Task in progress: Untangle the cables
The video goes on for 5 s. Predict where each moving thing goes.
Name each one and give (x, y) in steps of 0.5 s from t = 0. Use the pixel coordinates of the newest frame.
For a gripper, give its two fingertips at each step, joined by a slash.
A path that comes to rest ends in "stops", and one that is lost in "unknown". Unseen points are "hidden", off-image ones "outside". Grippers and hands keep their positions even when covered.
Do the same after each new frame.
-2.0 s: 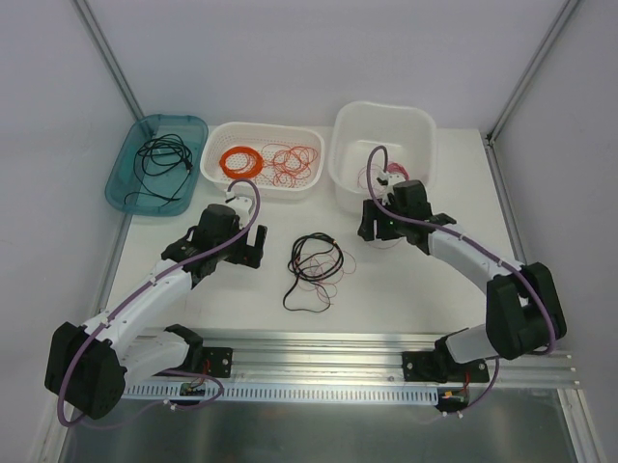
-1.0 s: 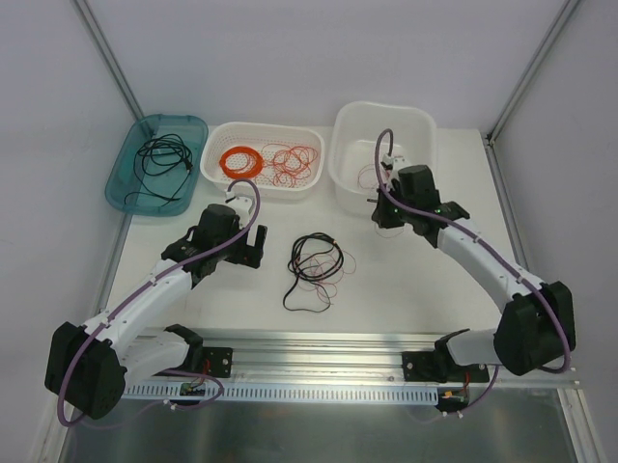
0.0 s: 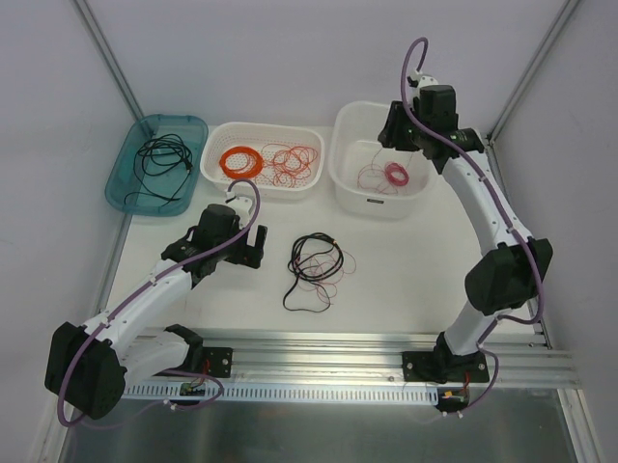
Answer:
thin pink wire: (385, 172) (378, 177) (375, 179) (375, 179) (375, 179) hidden (375, 179) stops
thin pink wire: (325, 273) (325, 273) (325, 273) (325, 273) (325, 273) (326, 236) (379, 187) (372, 248) (367, 261) stops
robot's left gripper: (231, 243)/(262, 253) (232, 243)/(263, 254) (232, 244)/(263, 254) (232, 244)/(263, 254) (232, 244)/(263, 254) (232, 244)/(263, 254) (232, 244)/(263, 254) (232, 244)/(263, 254) (252, 246)/(281, 258) (279, 267)/(306, 279) (281, 270)/(311, 276)
robot's right gripper: (380, 137)/(394, 139) (373, 177)/(401, 177) (341, 243)/(364, 232) (327, 275)/(343, 264) (335, 271)/(335, 271) (343, 188)/(343, 188) (407, 121)/(407, 121) (360, 221)/(360, 221) (333, 261)/(346, 256) (365, 262)/(380, 258) (358, 274)/(368, 271)

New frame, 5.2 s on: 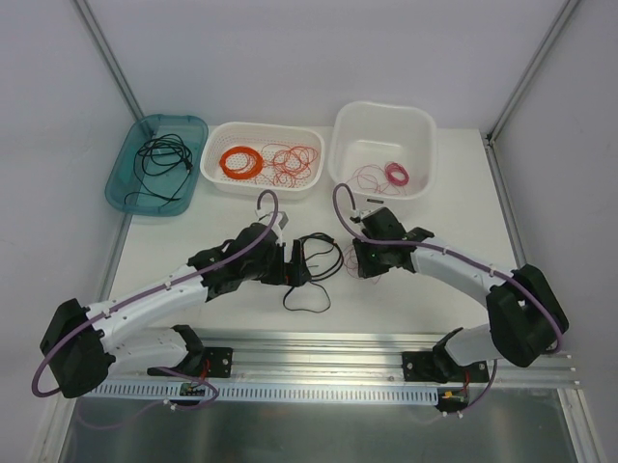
thin pink wire: (364, 260) (362, 264) (357, 270) (358, 282) (355, 287) (356, 288) (357, 292) (355, 298) (347, 272) (312, 231) (296, 233)
robot's left gripper: (280, 272)/(310, 276) (288, 262)/(318, 264) (305, 243)/(332, 262) (331, 250)/(344, 275) (342, 260)/(348, 277) (341, 252)/(348, 280) (342, 249)/(345, 279) (352, 266)/(351, 281) (333, 252)/(333, 253) (215, 181)/(215, 181) (162, 187)/(163, 187)
robot's right gripper: (360, 274)/(363, 272) (364, 245)/(364, 245) (368, 242)/(368, 242) (368, 250)/(368, 250) (368, 254)/(368, 254) (370, 255)/(370, 255) (372, 262)/(372, 262) (371, 263)/(371, 263) (373, 261)/(373, 261) (383, 254)/(383, 254) (409, 236)/(409, 236)

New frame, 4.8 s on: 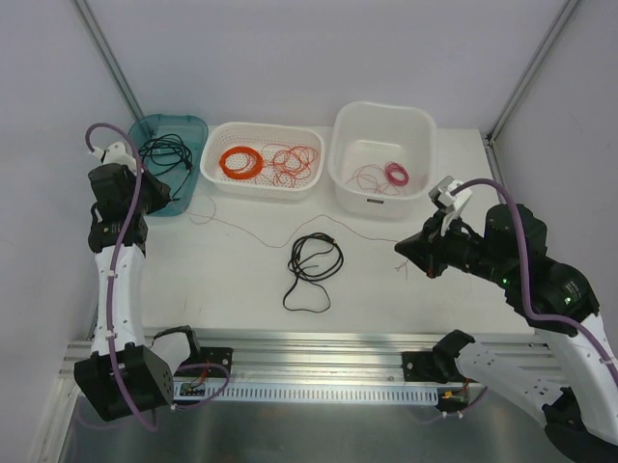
thin pink wire: (290, 232) (309, 233) (328, 234) (365, 258) (373, 279) (374, 286) (374, 292) (375, 303) (375, 303) (377, 306) (377, 280)
robot's left gripper: (168, 186)/(168, 185) (174, 187)/(174, 187) (261, 184)/(261, 185) (357, 226)/(357, 226) (369, 259)/(371, 261) (318, 244)/(342, 255) (247, 222)/(278, 226) (219, 229)/(251, 234) (215, 227)/(248, 234) stops
robot's right gripper: (397, 244)/(397, 244) (412, 230)/(412, 230) (394, 235)/(394, 235) (396, 244)/(396, 243) (394, 258)/(396, 257) (372, 272)/(399, 268) (353, 285)/(384, 278) (344, 305)/(372, 290) (350, 309)/(374, 294) (365, 300)/(365, 299) (371, 267)/(371, 267)

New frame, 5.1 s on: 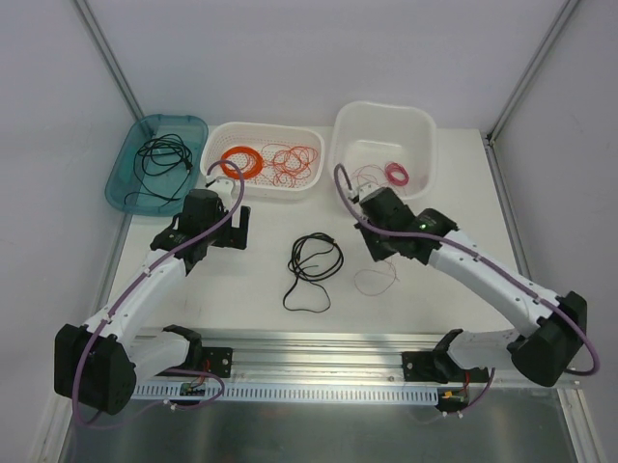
thin pink wire: (377, 273) (418, 167) (397, 154) (388, 166) (379, 178) stops
flat black cable: (310, 273) (310, 273) (310, 273) (310, 273) (310, 273) (310, 273) (310, 273) (308, 260) (293, 226) (280, 198) (261, 251)
robot's left gripper: (212, 227)/(245, 234) (212, 227)/(245, 234) (214, 228)/(247, 235) (217, 229)/(249, 236) (225, 231)/(256, 239) (265, 260)/(293, 271) (286, 284)/(304, 290) (299, 277)/(300, 277) (290, 200)/(290, 200) (246, 138)/(246, 138) (210, 231)/(212, 231)
robot's right gripper: (374, 248)/(374, 248) (424, 136)/(424, 136) (403, 111)/(403, 111) (370, 167)/(396, 163) (349, 205)/(381, 196) (339, 257)/(368, 253) (347, 260)/(375, 257) (353, 260)/(382, 257) (359, 256)/(389, 253) (362, 257)/(392, 254) (362, 264)/(391, 260)

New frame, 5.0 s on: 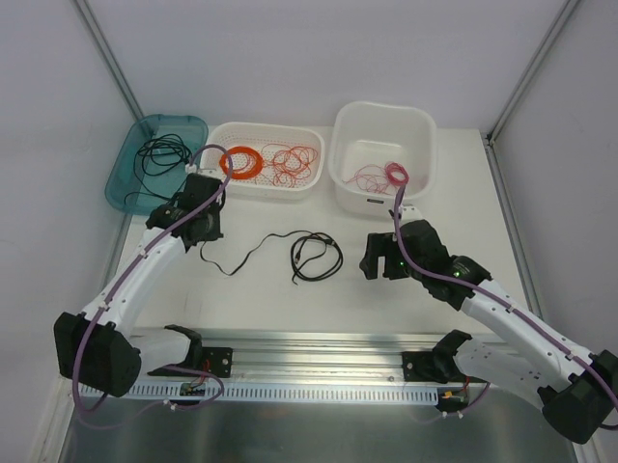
flat black cable: (261, 252) (261, 254) (261, 255) (261, 255) (260, 254) (253, 230) (250, 197) (245, 245) (241, 253) (241, 253) (238, 244)
coiled black USB cable: (317, 257) (317, 257) (317, 257) (317, 257) (316, 257) (301, 257) stops
robot's left gripper: (210, 232)/(212, 232) (228, 234)/(254, 238) (273, 227)/(285, 237) (285, 228)/(292, 236) (290, 238)/(290, 238) (278, 194)/(278, 195) (237, 151)/(237, 151) (223, 231)/(223, 231) (224, 256)/(230, 254) (227, 256)/(241, 251) (235, 254)/(236, 254)
robot's right gripper: (362, 264)/(391, 260) (362, 266)/(392, 262) (365, 269)/(395, 264) (368, 271)/(398, 266) (370, 273)/(400, 268) (374, 272)/(404, 267) (375, 272)/(405, 267) (375, 273)/(405, 269) stops

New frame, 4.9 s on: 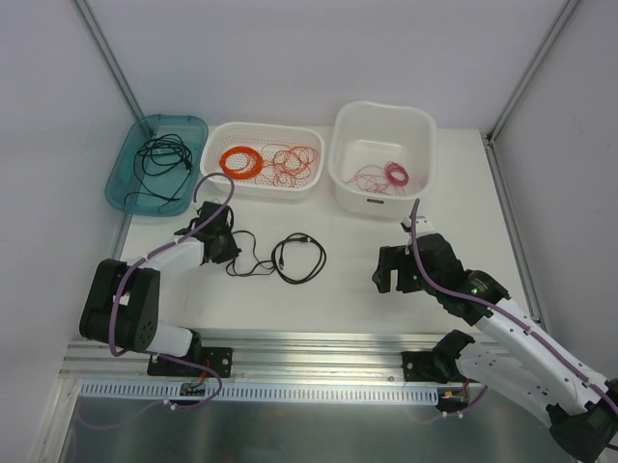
flat black cable: (242, 252) (211, 188) (175, 135) (169, 150) (162, 164) (157, 174) stops
coiled black USB cable: (298, 258) (298, 258) (298, 258) (298, 258) (298, 258) (298, 258) (298, 258) (298, 258) (265, 230) (223, 195) (187, 164)
robot's left gripper: (235, 254)/(236, 254) (224, 204)/(225, 204) (160, 117)/(161, 117) (129, 145)/(131, 145) (134, 171)/(162, 156) (202, 204)/(235, 197) (261, 253)/(293, 253) (269, 256)/(296, 257) (280, 257)/(281, 257) (250, 214)/(252, 214) (161, 171)/(162, 171)
robot's right gripper: (374, 276)/(405, 272) (375, 277)/(405, 272) (375, 277)/(406, 271) (374, 279)/(406, 274) (373, 280)/(404, 274) (377, 275)/(410, 269) (380, 273)/(413, 268) (387, 276)/(420, 270) stops

